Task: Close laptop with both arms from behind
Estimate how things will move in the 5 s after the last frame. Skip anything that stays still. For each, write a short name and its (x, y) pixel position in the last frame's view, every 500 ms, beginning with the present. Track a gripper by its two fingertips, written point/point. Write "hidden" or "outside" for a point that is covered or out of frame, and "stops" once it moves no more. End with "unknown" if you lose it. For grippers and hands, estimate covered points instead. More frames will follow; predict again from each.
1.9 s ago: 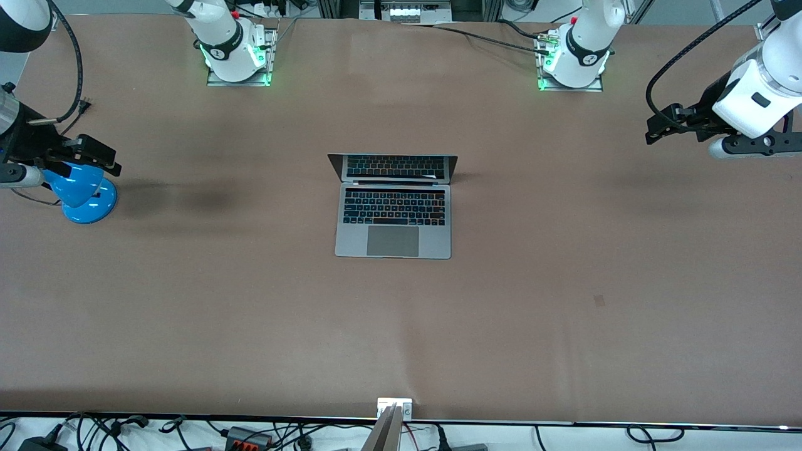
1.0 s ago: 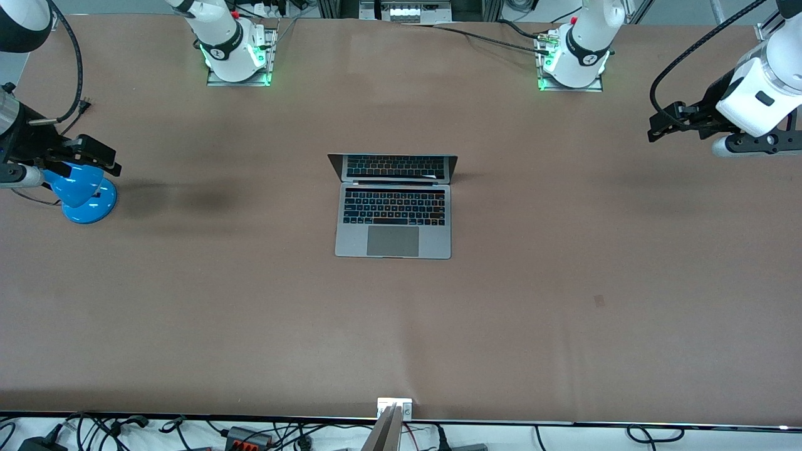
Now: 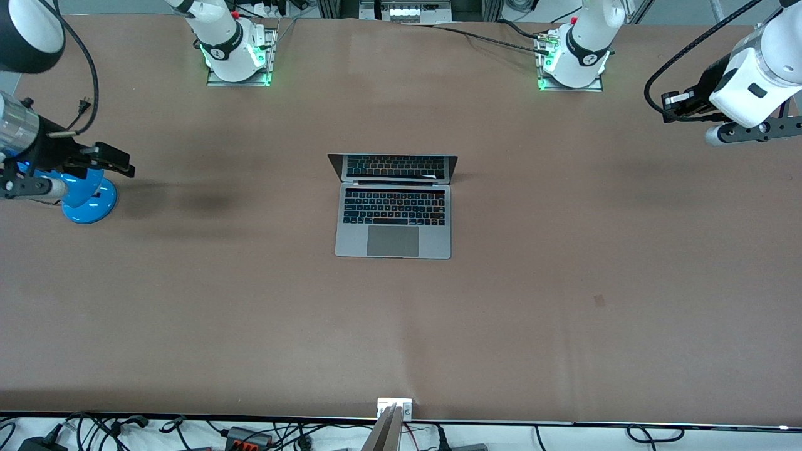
robot's left gripper: (666, 117)/(667, 117) (660, 119)/(660, 119) (641, 122)/(641, 122) (593, 134)/(593, 134) (535, 144)/(535, 144) (485, 147)/(486, 147) (457, 138)/(457, 138) (451, 144)/(451, 144) (448, 151)/(448, 151) (444, 158)/(444, 158) (441, 166)/(441, 166)
robot's right gripper: (87, 174)/(131, 173) (112, 184)/(139, 183) (141, 170)/(141, 170) (179, 142)/(180, 142) (251, 130)/(252, 130) (307, 124)/(308, 124) (325, 125)/(325, 125) (341, 130)/(342, 130) (354, 146)/(355, 146) (349, 155)/(349, 155) (352, 169)/(352, 169)

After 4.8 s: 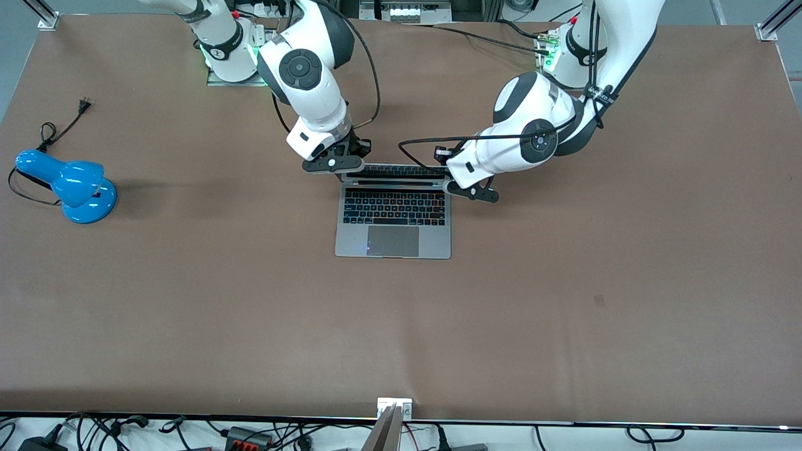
robot's left gripper: (443, 162)/(443, 162) (442, 172)/(442, 172) (443, 182)/(443, 182) (441, 194)/(442, 194) (436, 202)/(436, 202) (434, 206)/(435, 206) (435, 207)/(435, 207) (445, 211)/(445, 211) (490, 194)/(490, 195) (550, 161)/(550, 161) (610, 133)/(611, 133)
robot's right gripper: (351, 165)/(351, 165) (351, 177)/(352, 177) (350, 194)/(351, 194) (354, 212)/(354, 212) (357, 224)/(357, 224) (358, 226)/(358, 226) (357, 229)/(358, 229) (347, 227)/(347, 227) (299, 204)/(301, 204) (207, 189)/(233, 189) (98, 179)/(146, 179)

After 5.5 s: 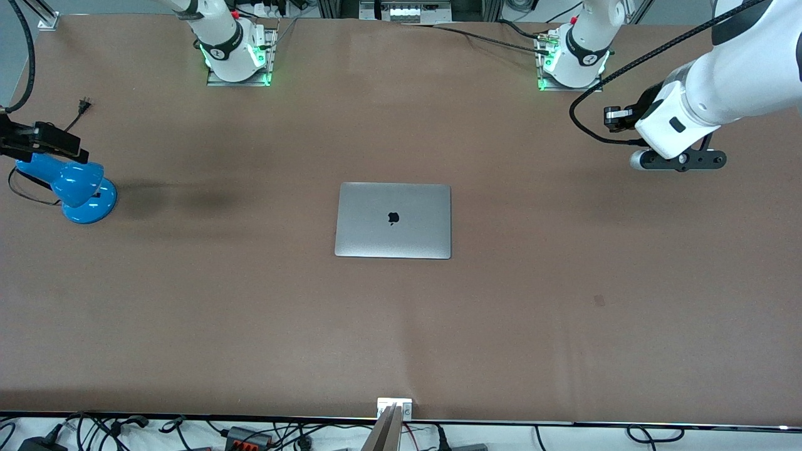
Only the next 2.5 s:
robot's left gripper: (612, 126)/(614, 126) (612, 125)/(622, 125) (614, 137)/(649, 134) (642, 152)/(690, 147) (647, 130)/(697, 127) (643, 134)/(692, 132)
robot's right gripper: (34, 157)/(85, 158) (44, 154)/(92, 152) (66, 161)/(113, 158) (72, 158)/(119, 155) stops

